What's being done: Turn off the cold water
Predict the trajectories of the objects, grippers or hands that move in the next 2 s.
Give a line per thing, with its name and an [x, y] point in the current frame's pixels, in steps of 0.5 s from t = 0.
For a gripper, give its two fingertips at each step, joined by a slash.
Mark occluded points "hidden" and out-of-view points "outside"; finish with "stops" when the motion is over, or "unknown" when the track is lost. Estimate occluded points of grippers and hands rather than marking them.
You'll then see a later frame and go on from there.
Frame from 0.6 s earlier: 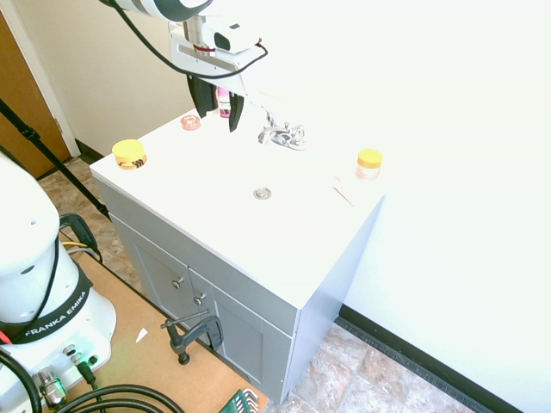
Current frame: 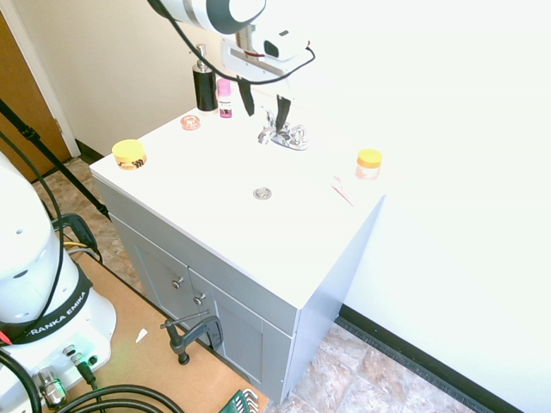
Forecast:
chrome faucet handle: [296, 134] [297, 134] [298, 134] [305, 133] [308, 132]
gripper: [285, 117]/[260, 102] [318, 125]/[295, 112] [325, 130]/[302, 117] [337, 131]/[313, 119] [329, 117]/[305, 105]

